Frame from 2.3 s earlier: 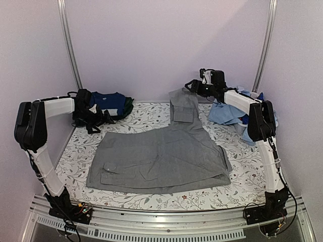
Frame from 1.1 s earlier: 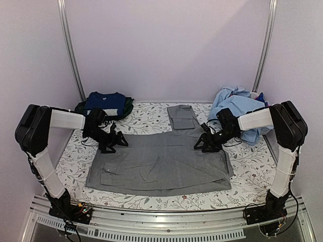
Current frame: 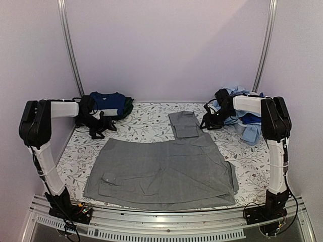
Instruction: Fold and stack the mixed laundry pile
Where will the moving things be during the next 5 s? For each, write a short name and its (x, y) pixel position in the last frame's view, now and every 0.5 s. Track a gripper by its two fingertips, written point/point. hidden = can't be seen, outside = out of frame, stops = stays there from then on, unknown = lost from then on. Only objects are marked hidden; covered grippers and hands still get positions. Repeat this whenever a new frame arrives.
grey button-up shirt: (165, 169) (165, 169) (165, 168) (166, 165) (168, 160) (168, 158) (165, 160) (166, 164) (167, 169) stops
robot's left gripper: (104, 137)/(116, 130) (105, 136)/(115, 131) (108, 136)/(114, 134) (112, 138)/(115, 137) (114, 132)/(114, 132) (112, 127)/(112, 127) (107, 130)/(107, 130) (111, 141)/(111, 141) (103, 144)/(108, 147) (114, 136)/(120, 137) (113, 126)/(128, 126)
robot's right gripper: (200, 128)/(207, 129) (199, 131)/(200, 131) (200, 126)/(200, 126) (199, 123)/(199, 123) (201, 112)/(201, 112) (204, 119)/(204, 119) (208, 119)/(208, 119) (214, 134)/(214, 134) (213, 148)/(213, 148) (212, 162)/(213, 163) (207, 138)/(214, 138)

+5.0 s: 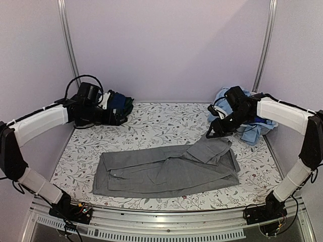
robot's left gripper: (112, 121)/(127, 120) (104, 108)/(118, 104) (102, 107)/(117, 103) (102, 107)/(117, 103) (104, 106)/(118, 103) (104, 106)/(119, 103) (102, 102)/(117, 101) (123, 119)/(135, 135) (159, 153)/(160, 175) (171, 147)/(169, 172) (176, 154)/(172, 168)
robot's right gripper: (206, 138)/(213, 137) (196, 159)/(203, 154) (196, 160)/(200, 157) (195, 158)/(200, 154) (192, 160)/(199, 156) (197, 156)/(197, 156) (191, 144)/(191, 144) (177, 145)/(177, 145) (171, 148)/(171, 148) (171, 152)/(171, 152) (171, 152)/(171, 152)

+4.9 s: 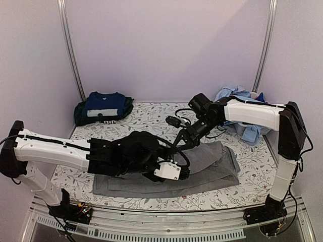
grey button-up shirt: (167, 170) (167, 170) (167, 170) (167, 170) (167, 170) (167, 171) (167, 171) (167, 171) (167, 171) (154, 162) (148, 156)
robot's left gripper: (175, 153)/(171, 170) (178, 155)/(178, 155) (207, 162)/(207, 162) (196, 169)/(196, 169) (152, 141)/(152, 141) (125, 160)/(125, 160) (116, 163)/(116, 163) (111, 157)/(119, 156) (126, 149)/(142, 150) (110, 159)/(127, 157) (105, 142)/(123, 140)
robot's right gripper: (171, 152)/(171, 152) (172, 150)/(174, 153) (188, 124)/(191, 127) (186, 160)/(188, 160) (193, 157)/(199, 159) (193, 150)/(199, 152) (194, 150)/(202, 150) (197, 144)/(203, 144) (192, 162)/(198, 161) (187, 156)/(193, 155) (175, 132)/(182, 130)

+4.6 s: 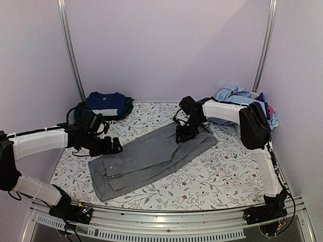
grey button-up shirt: (149, 158) (147, 155) (147, 155) (168, 158) (169, 158) (168, 156) (168, 144) stops
robot's left gripper: (105, 153)/(122, 150) (109, 143)/(126, 143) (123, 155)/(131, 159) (157, 168)/(163, 173) (147, 138)/(154, 138) (150, 148)/(155, 147) (149, 131)/(155, 130) (135, 118)/(145, 115) (128, 176)/(137, 172) (136, 181)/(143, 178) (143, 182)/(146, 181)
robot's right gripper: (177, 141)/(183, 140) (179, 132)/(185, 131) (179, 145)/(184, 145) (179, 127)/(183, 127) (179, 123)/(183, 124) (174, 151)/(178, 151) (175, 132)/(179, 133) (183, 117)/(188, 119) (194, 172)/(201, 174) (191, 181)/(197, 183) (190, 183)/(192, 183)

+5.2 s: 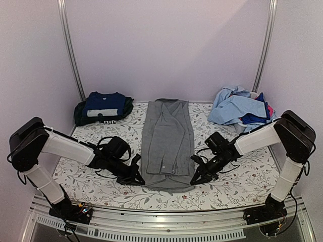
grey button-up shirt: (168, 145) (168, 139) (169, 133) (168, 129) (168, 125) (168, 125) (168, 126) (168, 126) (168, 126) (170, 145) (171, 150)
robot's left gripper: (144, 184)/(145, 184) (146, 172)/(146, 172) (148, 135)/(148, 135) (149, 129)/(149, 129) (148, 125)/(149, 125) (148, 122)/(151, 120) (132, 110)/(143, 103) (149, 140)/(157, 136) (154, 137)/(160, 132) (148, 165)/(154, 162) (142, 156)/(154, 171)
robot's right gripper: (191, 184)/(192, 184) (189, 174)/(189, 174) (189, 133)/(190, 133) (187, 128)/(187, 128) (187, 125)/(188, 125) (188, 120)/(191, 122) (192, 109)/(198, 114) (170, 136)/(172, 138) (176, 139)/(178, 141) (179, 166)/(181, 168) (174, 140)/(176, 141)

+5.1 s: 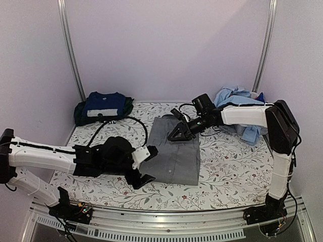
grey button-up shirt: (171, 150) (171, 150) (172, 152) (171, 162) (172, 170) (174, 166) (174, 160) stops
robot's left gripper: (144, 160)/(154, 179) (158, 172)/(160, 186) (164, 171)/(164, 172) (162, 183)/(162, 183) (166, 170)/(166, 171) (170, 150)/(170, 151) (171, 142)/(171, 143) (171, 136)/(172, 141) (143, 102)/(156, 110) (135, 133)/(147, 130) (148, 140)/(154, 138)
robot's right gripper: (169, 139)/(171, 140) (168, 153)/(171, 154) (168, 157)/(170, 157) (165, 179)/(168, 179) (175, 126)/(179, 127) (174, 146)/(177, 146) (175, 148)/(177, 148) (182, 136)/(188, 137) (195, 122)/(201, 125) (195, 142)/(201, 142) (199, 147)/(201, 147)

